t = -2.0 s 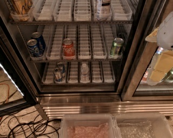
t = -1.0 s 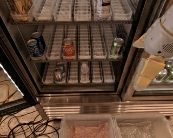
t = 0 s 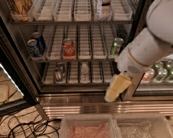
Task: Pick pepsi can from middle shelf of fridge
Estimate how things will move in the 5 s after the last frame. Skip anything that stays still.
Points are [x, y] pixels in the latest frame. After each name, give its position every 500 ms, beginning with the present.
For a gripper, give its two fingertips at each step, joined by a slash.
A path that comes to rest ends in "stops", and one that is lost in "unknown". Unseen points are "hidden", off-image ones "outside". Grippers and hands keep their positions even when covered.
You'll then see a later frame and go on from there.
robot gripper: [108, 100]/[115, 60] [100, 98]/[110, 61] [91, 96]/[105, 62] [78, 91]/[95, 61] [55, 82]/[75, 55] [40, 76]/[62, 52] [40, 76]/[62, 52] [37, 76]/[58, 53] [35, 74]/[55, 53] [33, 73]/[53, 53] [30, 72]/[50, 53]

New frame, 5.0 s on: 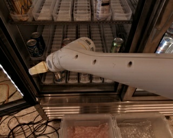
robot gripper: [30, 72]/[50, 53] [24, 64]/[44, 50] [24, 64]/[44, 49] [27, 59]/[45, 47] [23, 53]/[42, 44] [19, 55]/[39, 45] [14, 58]/[35, 47] [14, 58]/[36, 47] [15, 57]/[37, 46] [16, 57]/[38, 47] [17, 57]/[39, 47]

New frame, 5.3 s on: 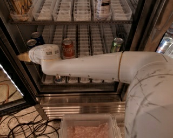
blue pepsi can: [35, 49] [35, 49] [35, 49] [35, 49] [35, 48] [36, 48] [36, 48] [37, 47] [37, 47] [37, 47] [36, 45]
robot gripper: [18, 57]/[40, 47] [22, 52]/[42, 46] [23, 50]/[43, 45] [22, 50]/[43, 45] [24, 49]/[42, 46] [28, 49]/[41, 46] [29, 49]/[42, 46] [29, 49]/[42, 46] [28, 50]/[42, 46] [29, 50]/[42, 45] [28, 49]/[42, 44]

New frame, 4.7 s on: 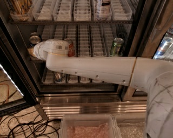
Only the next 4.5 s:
blue pepsi can: [37, 47] [37, 45] [38, 46] [41, 50] [47, 57] [54, 65] [61, 74] [61, 80] [70, 92] [79, 103]
blue pepsi can: [37, 42] [37, 43] [37, 43] [37, 44] [37, 44] [37, 45] [37, 45] stops
robot gripper: [29, 50]/[42, 45] [28, 49]/[42, 44] [30, 50]/[44, 44] [34, 53]/[47, 48] [39, 59]/[53, 54] [46, 66]/[59, 62] [52, 74]/[67, 70] [53, 80]/[68, 76] [62, 91]/[77, 88] [72, 101]/[87, 100]

